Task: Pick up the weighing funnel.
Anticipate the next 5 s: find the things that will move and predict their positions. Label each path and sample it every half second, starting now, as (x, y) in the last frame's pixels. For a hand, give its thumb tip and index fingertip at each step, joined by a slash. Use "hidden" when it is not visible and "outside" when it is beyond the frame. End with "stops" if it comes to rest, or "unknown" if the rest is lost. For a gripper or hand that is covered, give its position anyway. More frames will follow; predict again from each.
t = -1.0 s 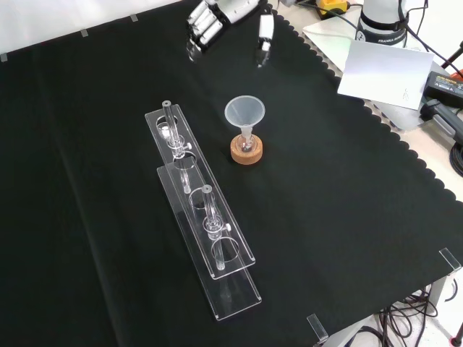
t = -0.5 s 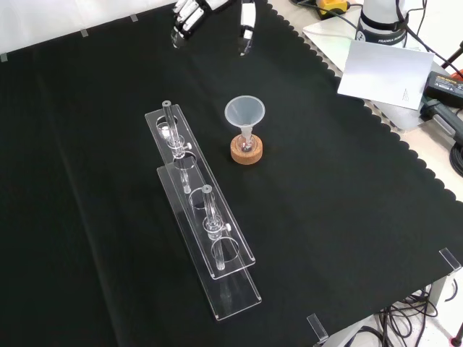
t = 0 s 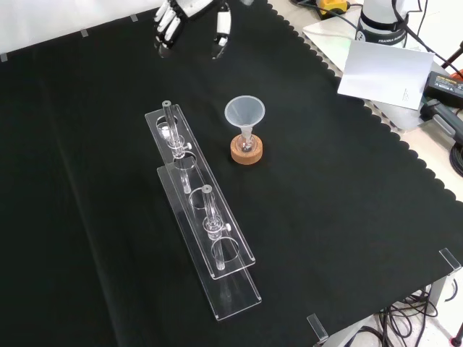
white five-fingered robot hand: (214, 59)/(163, 56) (186, 74)/(140, 74) (176, 96)/(132, 97) (182, 111)/(136, 114) (184, 123)/(141, 127) (184, 128)/(142, 132) (183, 131)/(142, 135) (181, 132)/(144, 137) (179, 132)/(145, 137) (178, 132)/(149, 137) (177, 131)/(154, 133)

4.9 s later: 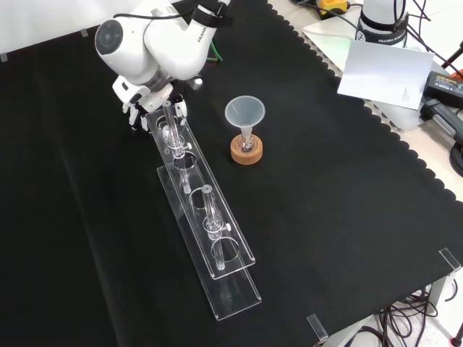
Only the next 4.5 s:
small clear glass weighing funnel: (166, 135) (162, 132) (160, 125) (159, 120) (156, 114) (154, 104) (154, 92) (158, 79) (162, 66) (163, 58)
white five-fingered robot hand: (178, 132)/(154, 134) (175, 127)/(152, 129) (173, 120)/(149, 121) (172, 116)/(148, 115) (169, 110)/(145, 109) (167, 102)/(144, 99) (166, 91)/(145, 87) (168, 80)/(148, 75) (172, 69)/(152, 62) (174, 61)/(154, 54)

